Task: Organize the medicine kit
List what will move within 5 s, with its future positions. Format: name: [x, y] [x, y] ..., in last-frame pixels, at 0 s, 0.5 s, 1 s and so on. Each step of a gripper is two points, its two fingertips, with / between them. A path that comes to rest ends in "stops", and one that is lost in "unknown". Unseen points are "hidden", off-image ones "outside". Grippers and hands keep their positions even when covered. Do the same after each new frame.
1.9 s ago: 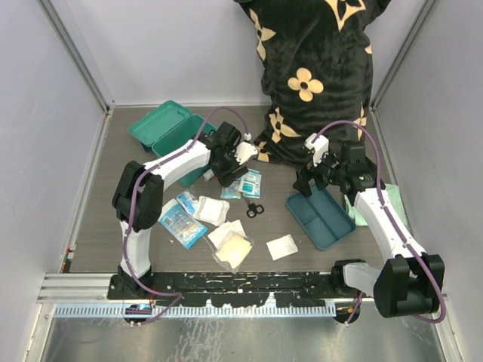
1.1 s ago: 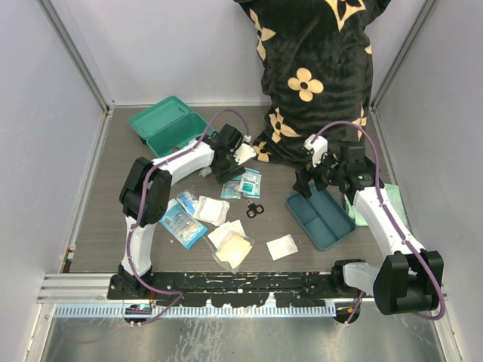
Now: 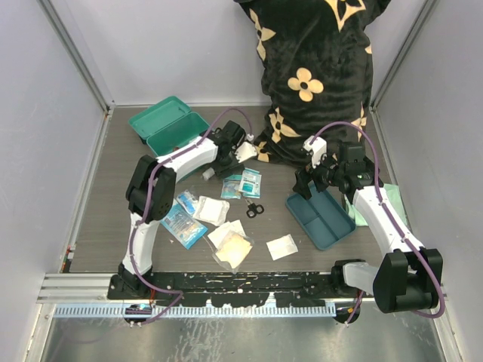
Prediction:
small white bottle with blue label: [213, 171] [213, 175] [213, 179] [213, 181] hidden [195, 144] hidden [190, 139] stops
left gripper: [217, 177]/[239, 167] [215, 181]/[232, 172] [213, 184]/[226, 177] [211, 179]/[221, 173] [209, 162]/[217, 157] [191, 142]/[199, 137] [184, 139]/[192, 134] [187, 144]/[195, 139] [186, 145]/[194, 139] [186, 145]/[195, 138] [183, 143]/[202, 125]

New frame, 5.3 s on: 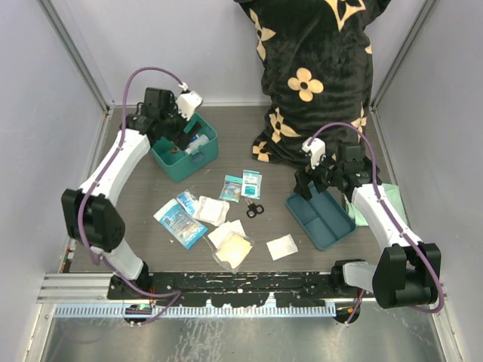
white gauze packet: [211, 210] [211, 210] [212, 211] [212, 212] [210, 210] [204, 210] [189, 175] [175, 154] stops
left gripper: [180, 148]/[199, 125] [170, 199]/[190, 176] [182, 215]/[202, 197] [194, 217]/[215, 210] [197, 212]/[207, 210] [191, 211]/[198, 210] [175, 176]/[181, 175] [165, 152]/[170, 149] [165, 148]/[170, 146] [165, 150]/[171, 147] [166, 153]/[172, 149]

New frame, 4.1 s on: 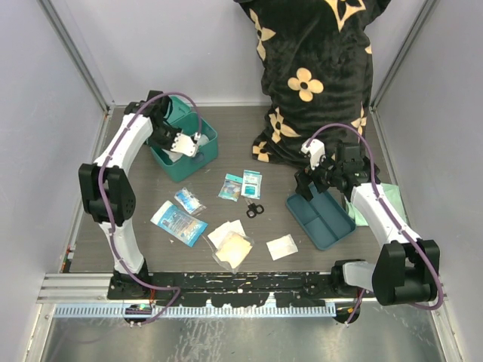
left gripper: [165, 148]/[170, 146] [166, 151]/[171, 147] [166, 154]/[173, 149] [166, 157]/[174, 151] [159, 140]/[180, 144] [159, 151]/[182, 144] [163, 179]/[183, 157] [177, 215]/[197, 192] [195, 233]/[218, 215] [210, 248]/[235, 239] [216, 255]/[237, 252]

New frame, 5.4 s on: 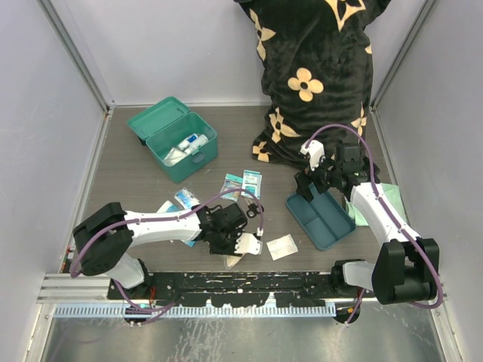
clear bag of beige gloves: [235, 252] [233, 248] [229, 207] [195, 146] [185, 145] [178, 150] [175, 153] stops
left gripper: [223, 253]/[232, 251] [222, 248]/[228, 247] [217, 209]/[223, 207] [183, 156]/[188, 152] [175, 153]/[180, 150] [169, 155]/[175, 153] [166, 157]/[173, 156] [160, 155]/[173, 157] [154, 147]/[172, 154] [153, 143]/[170, 152] [154, 165]/[170, 169]

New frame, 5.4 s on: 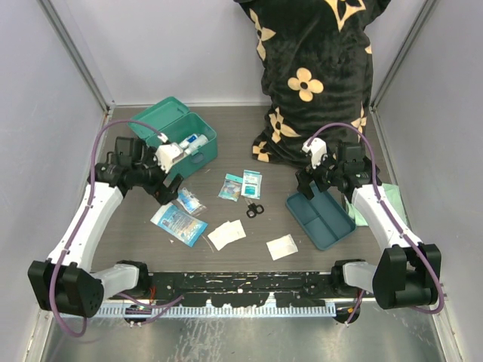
small clear bag of blue-white wipes: [189, 201] [189, 201] [189, 202] [190, 202] [190, 200] [190, 194] [191, 171] [192, 147] [192, 139] stops
left gripper: [161, 201]/[180, 178] [159, 222]/[180, 207] [171, 220]/[193, 205] [182, 209]/[201, 195] [183, 204]/[194, 196] [183, 194]/[188, 191] [182, 172]/[187, 169] [180, 150]/[185, 146] [181, 142]/[187, 137] [183, 144]/[190, 138] [185, 146]/[193, 138]

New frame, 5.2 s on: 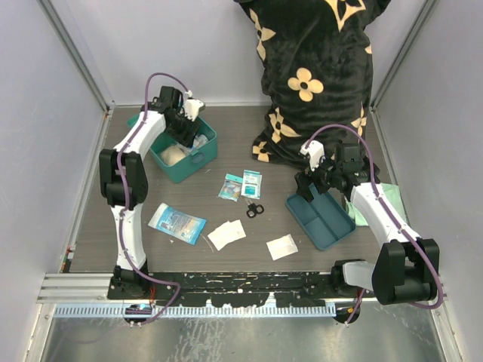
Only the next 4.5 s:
left gripper: [186, 146]/[194, 138] [181, 147]/[193, 128] [178, 153]/[191, 126] [184, 169]/[196, 141] [215, 191]/[231, 166] [234, 199]/[252, 178] [235, 200]/[254, 179] [233, 198]/[252, 177] [229, 196]/[246, 175] [225, 194]/[240, 173]

